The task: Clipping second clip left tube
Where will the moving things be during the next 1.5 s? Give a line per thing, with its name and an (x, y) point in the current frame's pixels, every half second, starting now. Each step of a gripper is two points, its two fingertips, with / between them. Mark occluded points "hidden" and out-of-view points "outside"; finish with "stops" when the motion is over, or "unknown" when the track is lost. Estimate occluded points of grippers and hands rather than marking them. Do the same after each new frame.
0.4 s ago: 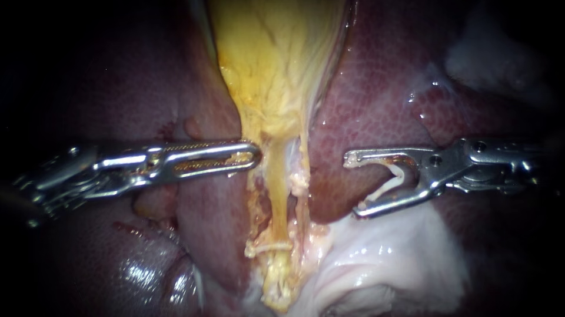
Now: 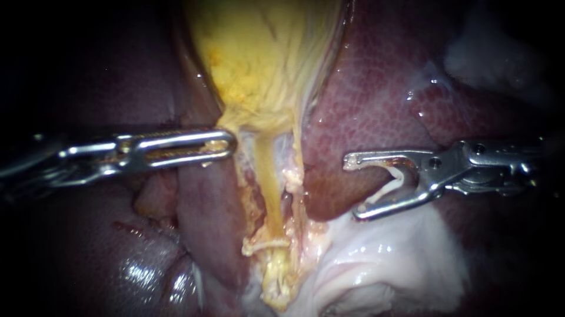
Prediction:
yellow gallbladder: (265, 64) (253, 61) stops
white surgical clip: (381, 181) (343, 206) (312, 220) (281, 233)
left gripper: (236, 144)/(234, 140) (192, 123)/(191, 121) stops
right gripper: (344, 161)/(355, 215) (305, 187)/(315, 240) (281, 200)/(285, 252) (256, 213)/(255, 264)

